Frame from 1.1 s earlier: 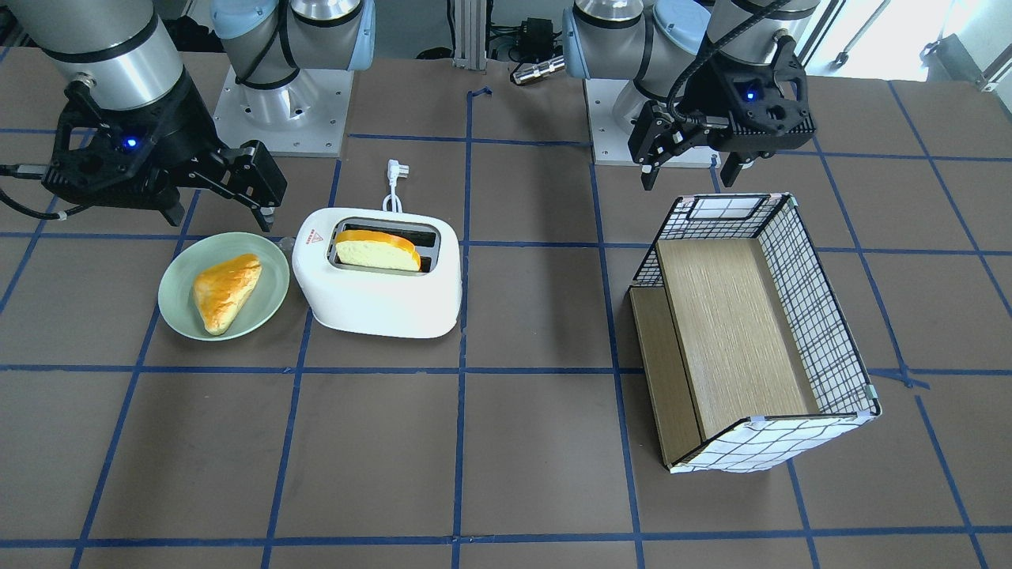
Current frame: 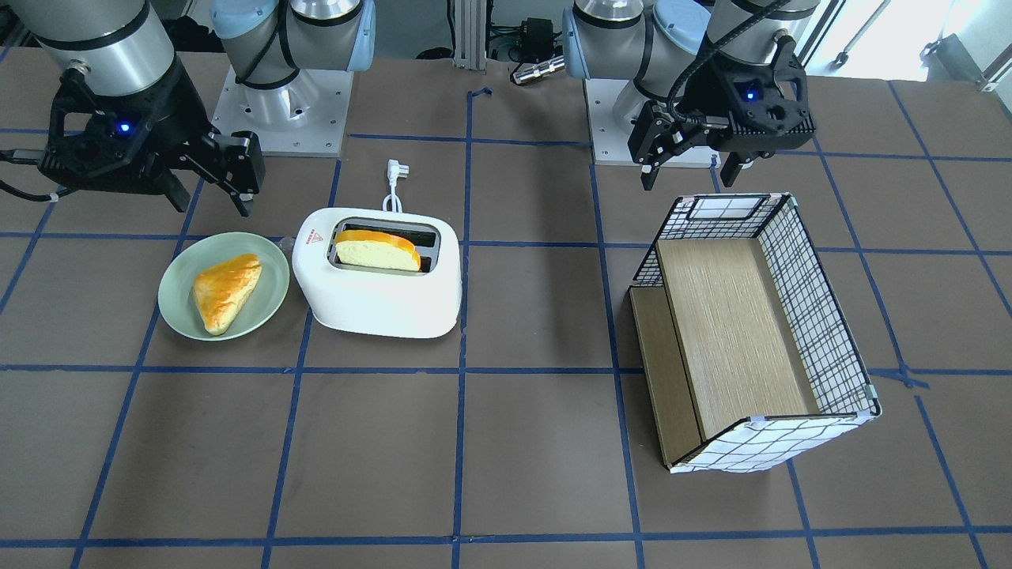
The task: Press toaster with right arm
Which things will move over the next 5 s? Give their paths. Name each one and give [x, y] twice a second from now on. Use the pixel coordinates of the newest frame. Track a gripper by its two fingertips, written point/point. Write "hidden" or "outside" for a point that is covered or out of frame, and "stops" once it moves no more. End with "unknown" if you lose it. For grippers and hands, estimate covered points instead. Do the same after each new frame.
robot's right gripper: [256, 210]/[183, 205] [200, 204]/[195, 203] [213, 210]/[213, 210] [246, 223]/[246, 223] [263, 238]/[263, 238] [267, 240]/[267, 240] [273, 240]/[273, 240] [280, 241]/[280, 241] [286, 242]/[285, 242] stops

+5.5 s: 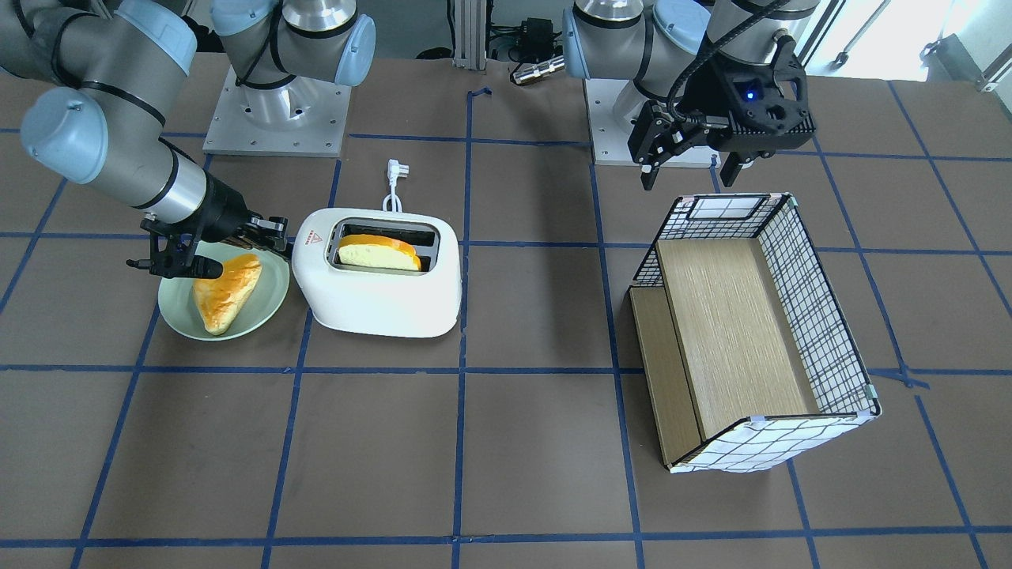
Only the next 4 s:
robot's right gripper: [292, 254]/[292, 254] [294, 257]/[294, 257] [296, 258]/[296, 258] [289, 259]/[289, 259] [265, 235]/[265, 235] [223, 195]/[223, 195] [230, 188]/[229, 188] [245, 225]/[200, 221] [255, 242]/[163, 235]

